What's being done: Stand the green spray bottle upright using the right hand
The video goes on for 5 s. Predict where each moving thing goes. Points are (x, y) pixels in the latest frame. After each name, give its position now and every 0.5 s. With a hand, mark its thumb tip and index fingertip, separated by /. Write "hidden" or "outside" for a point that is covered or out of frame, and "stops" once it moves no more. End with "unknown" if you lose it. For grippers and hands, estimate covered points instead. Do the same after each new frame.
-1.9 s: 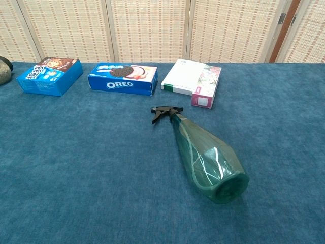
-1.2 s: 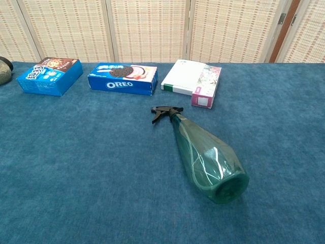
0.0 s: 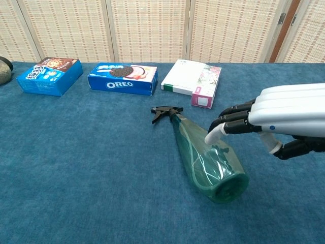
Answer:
green spray bottle: (205, 155) (205, 155) (210, 154) (223, 151) (237, 144) (248, 135) (254, 132) (249, 145) (249, 143) (249, 139) (249, 140)
five-fingered robot hand: (261, 132)/(207, 141) (234, 147)/(183, 153) (229, 158)/(181, 165) (253, 155)/(207, 162) (275, 142)/(232, 151) (299, 125)/(257, 134) (317, 106)/(276, 116) (312, 103)/(270, 109) (293, 115)/(249, 99) (277, 150)/(220, 100) (259, 160)/(205, 114)

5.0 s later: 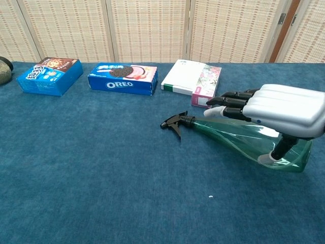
green spray bottle: (249, 140) (253, 130) (255, 126) (255, 126) (255, 126) (255, 126) (255, 126) (255, 126) (257, 122) (263, 113) (275, 100)
five-fingered robot hand: (259, 160)/(205, 114) (283, 143)/(233, 102) (299, 129)/(254, 89) (288, 138)/(241, 91) (272, 149)/(226, 104) (244, 154)/(205, 114) (234, 150)/(205, 121) (229, 146)/(212, 129) (230, 141)/(217, 124) (235, 117)/(225, 95) (258, 91)/(258, 63)

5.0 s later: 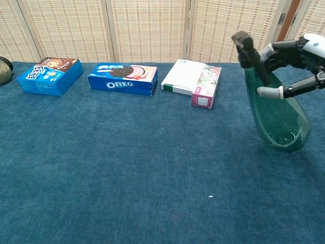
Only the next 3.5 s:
green spray bottle: (275, 100) (298, 92) (305, 107) (307, 115) stops
five-fingered robot hand: (258, 91)/(258, 63) (309, 66)/(311, 46) outside outside outside outside outside outside

